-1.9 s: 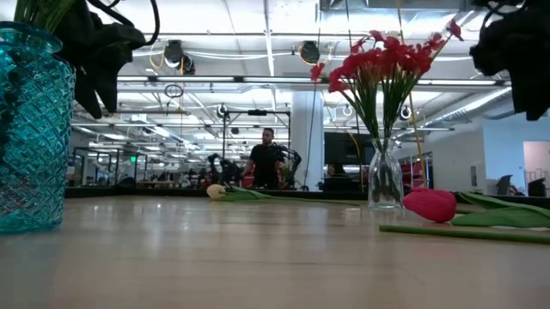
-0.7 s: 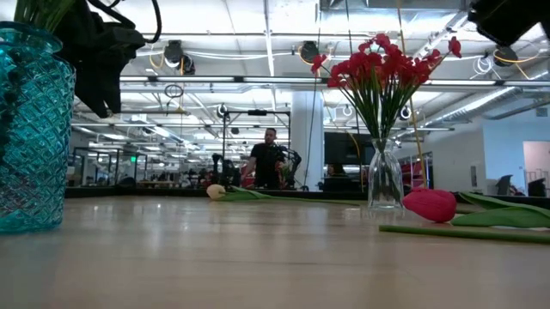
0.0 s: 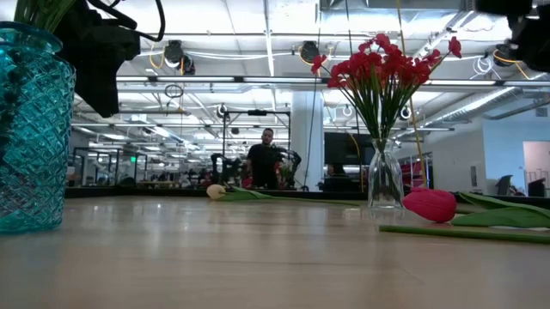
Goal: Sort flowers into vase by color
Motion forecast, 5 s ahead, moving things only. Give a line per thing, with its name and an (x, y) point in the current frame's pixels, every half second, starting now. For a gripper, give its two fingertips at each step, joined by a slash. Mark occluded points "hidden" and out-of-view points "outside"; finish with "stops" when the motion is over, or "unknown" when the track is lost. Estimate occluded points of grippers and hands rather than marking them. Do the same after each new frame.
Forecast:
blue glass vase: (17, 133) (17, 133) (17, 133) (17, 133) (17, 133) (17, 133) (17, 133) (17, 133) (17, 133) (26, 135) (73, 141)
bunch of small white flowers: hidden hidden hidden hidden hidden hidden (404, 9) hidden hidden (50, 6) (97, 11)
red tulip: (494, 213) (494, 213) (494, 213) (494, 213) (494, 213) (468, 212) (435, 211) (428, 211) stops
robot's right gripper: outside outside outside outside outside outside (433, 24)/(434, 25) outside outside outside outside

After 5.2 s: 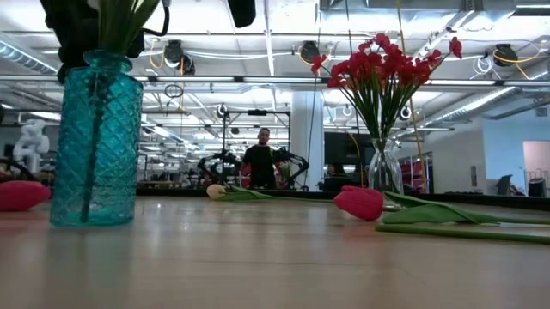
blue glass vase: (98, 143) (129, 146) (141, 147) (153, 148) (165, 149) stops
bunch of small white flowers: (120, 13) (142, 21) (154, 24) (166, 27) (178, 30) stops
robot's left gripper: (114, 115)/(119, 110) (114, 115)/(119, 110) (114, 115)/(119, 110) (114, 114)/(120, 110) (114, 114)/(121, 109) (116, 114)/(123, 108) (116, 114)/(123, 108) (117, 113)/(124, 108) (78, 121)/(85, 118) (31, 119)/(40, 112) outside
robot's right gripper: outside (135, 32)/(135, 32) (127, 43)/(136, 54) (157, 14)/(169, 36) (197, 42)/(204, 61) (236, 39)/(241, 58) (305, 28)/(304, 48) (408, 2)/(410, 22) outside outside (503, 146)/(502, 147)

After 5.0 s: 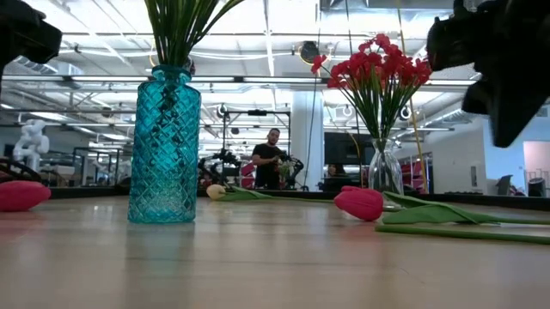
red tulip: (428, 211) (428, 211) (428, 211) (426, 191) (416, 91) (398, 26) (386, 31) (388, 75) (386, 88) (387, 85) (379, 84)
robot's left gripper: outside outside outside/(5, 121) (6, 126)/(16, 120) (44, 123)/(44, 117) (62, 125)/(61, 121) (53, 128)/(52, 123) (56, 126)/(54, 121) (57, 125)/(57, 119) (57, 125)/(56, 119) (30, 128)/(33, 121)
robot's right gripper: (503, 146)/(502, 147) (488, 190)/(473, 194) (471, 221)/(453, 218) (463, 223)/(462, 222) (407, 86)/(407, 86) outside (383, 7)/(383, 7) (382, 65)/(382, 66) (373, 83)/(377, 87) (387, 63)/(393, 71) (445, 45)/(451, 58)

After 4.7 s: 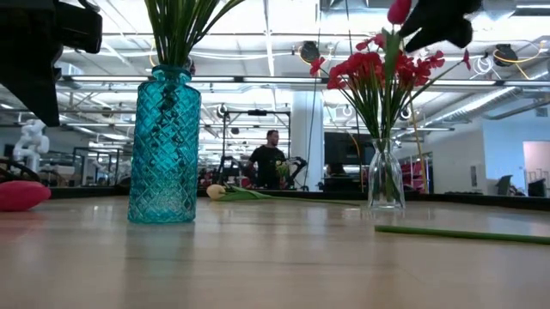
red tulip: (389, 83) (373, 84) (359, 84) stops
red tulip: (13, 196) (13, 196) (13, 196) (16, 196) (34, 172) (74, 113) (114, 53) (166, 37) (217, 20) (219, 17) (225, 17)
robot's left gripper: (57, 125)/(56, 119) outside/(7, 124) outside outside outside (55, 68)/(56, 67) (136, 23)/(137, 22) outside outside stops
robot's right gripper: (399, 38)/(404, 51) (470, 61)/(477, 70) (471, 65)/(475, 73) (471, 65)/(474, 73) (472, 65)/(473, 73) (454, 56)/(456, 65) (412, 29)/(414, 41) outside outside outside outside

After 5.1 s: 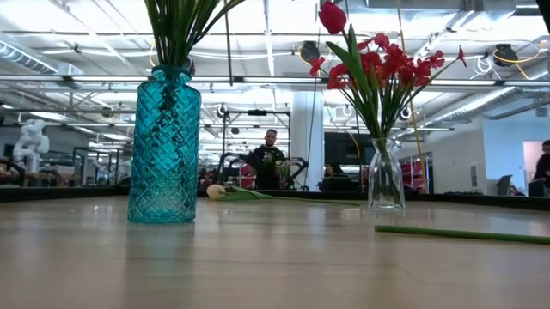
red tulip: (227, 17) (230, 16) (233, 14) (246, 12) (261, 10) hidden (404, 7) (402, 21) (400, 48) (397, 74) (398, 80)
robot's right gripper: outside outside outside outside outside outside outside (393, 2)/(393, 2) (390, 39)/(390, 39) (388, 76)/(388, 77) (381, 82)/(383, 89)

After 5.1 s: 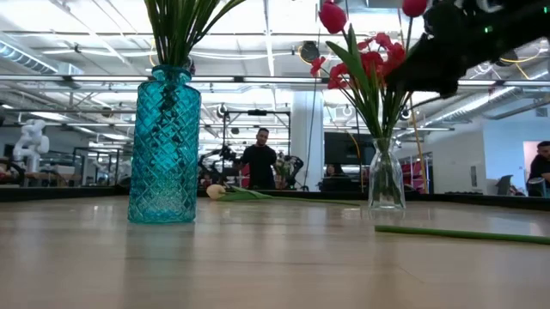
robot's left gripper: outside outside (220, 13)/(224, 2) (217, 20)/(221, 9) (216, 23)/(220, 12) (220, 36)/(224, 26) (223, 46)/(227, 36) (224, 41)/(228, 30) (219, 43)/(220, 33) (215, 27)/(214, 17) (220, 5)/outside
robot's right gripper: (383, 81)/(386, 89) (421, 23)/(423, 43) (464, 13)/(472, 37) (479, 12)/(488, 37) (506, 12)/(516, 38) outside outside outside outside outside outside

